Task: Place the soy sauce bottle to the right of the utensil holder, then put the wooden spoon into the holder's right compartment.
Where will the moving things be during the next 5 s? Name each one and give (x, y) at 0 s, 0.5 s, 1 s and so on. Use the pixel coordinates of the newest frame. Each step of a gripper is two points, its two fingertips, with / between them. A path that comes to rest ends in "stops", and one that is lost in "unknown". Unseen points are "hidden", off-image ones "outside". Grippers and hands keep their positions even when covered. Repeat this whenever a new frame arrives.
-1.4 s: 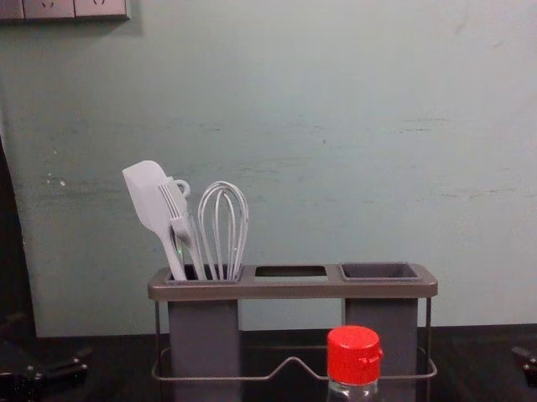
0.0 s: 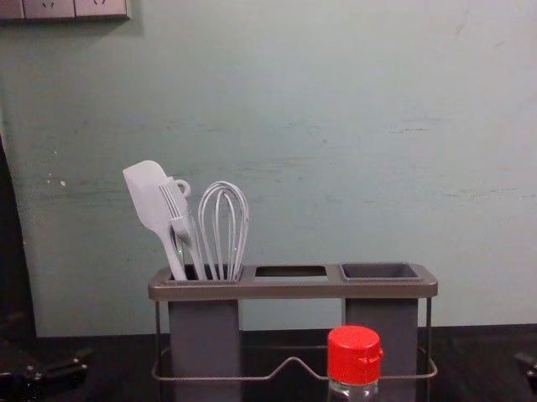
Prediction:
soy sauce bottle with red cap: (353, 369) (353, 369) (353, 369) (353, 369) (353, 369) (353, 369) (354, 367) (355, 360) (386, 347) (477, 336) (533, 360)
right gripper: (519, 359)/(535, 325) outside outside outside (360, 400)/(432, 345) (301, 382)/(381, 325) (299, 352)/(367, 317) (307, 330)/(357, 304) (341, 291)/(379, 272) (446, 247)/(479, 232) (535, 235)/(535, 224)

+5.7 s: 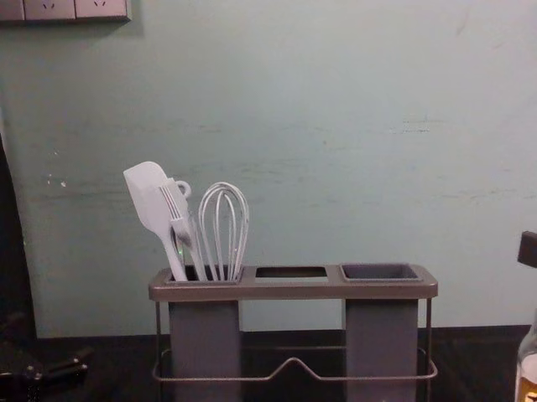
soy sauce bottle with red cap: (528, 352) (509, 344) (491, 337) (472, 330) (468, 335) stops
right gripper: (525, 248)/(535, 239) (500, 249)/(517, 241) (474, 251)/(497, 243) (449, 252)/(477, 245) (439, 243)/(488, 234) (433, 228)/(499, 214) (399, 271)/(472, 252) (371, 348)/(446, 325) (369, 385)/(445, 356) (369, 383)/(445, 354) outside

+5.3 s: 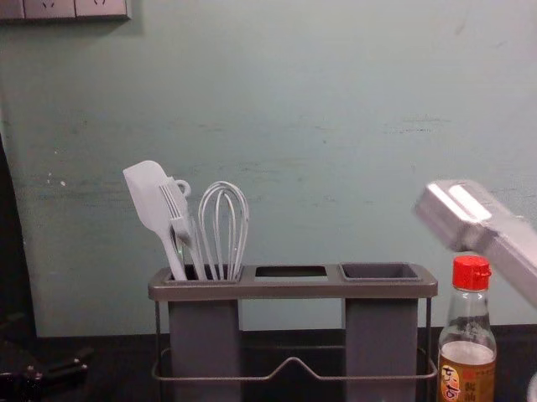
wooden spoon: hidden hidden hidden hidden hidden hidden hidden hidden (426, 348) (443, 301) (448, 304)
right gripper: outside outside outside outside outside outside outside outside (368, 327)/(432, 301) (378, 252)/(447, 227) (383, 255)/(454, 229)

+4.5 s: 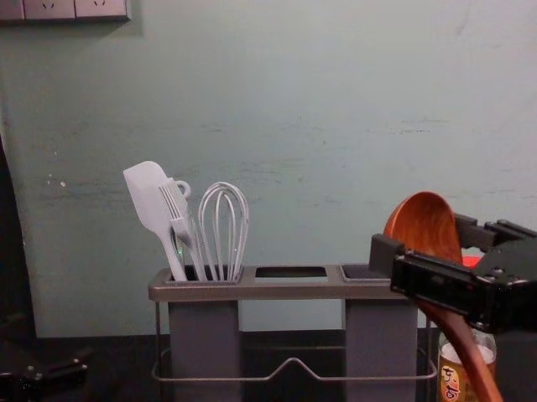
wooden spoon: (443, 301) (448, 304) (436, 261) (414, 196) (386, 134) (368, 122) (366, 194) (364, 223) (363, 252) (361, 275) (359, 277)
right gripper: (378, 252)/(447, 227) (383, 255)/(454, 229) (370, 194)/(438, 174) (353, 120)/(423, 106) (335, 59)/(408, 50) (321, 49)/(391, 42) (322, 124)/(387, 116) (322, 149)/(390, 140) (322, 174)/(392, 163) (331, 177)/(403, 165) (376, 91)/(447, 79)

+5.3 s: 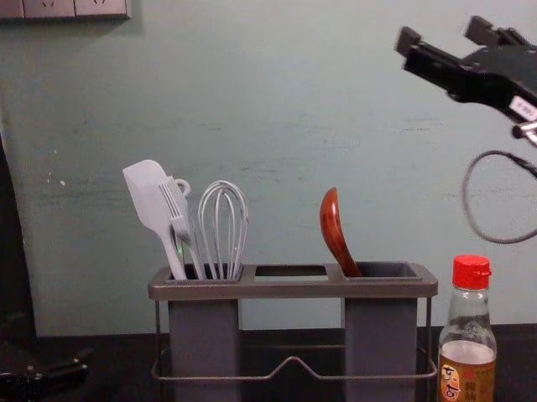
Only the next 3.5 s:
right gripper: (404, 39)/(474, 28) (488, 120)/(535, 105) (490, 207)/(535, 193) (492, 295)/(535, 281) (477, 299)/(535, 291) stops

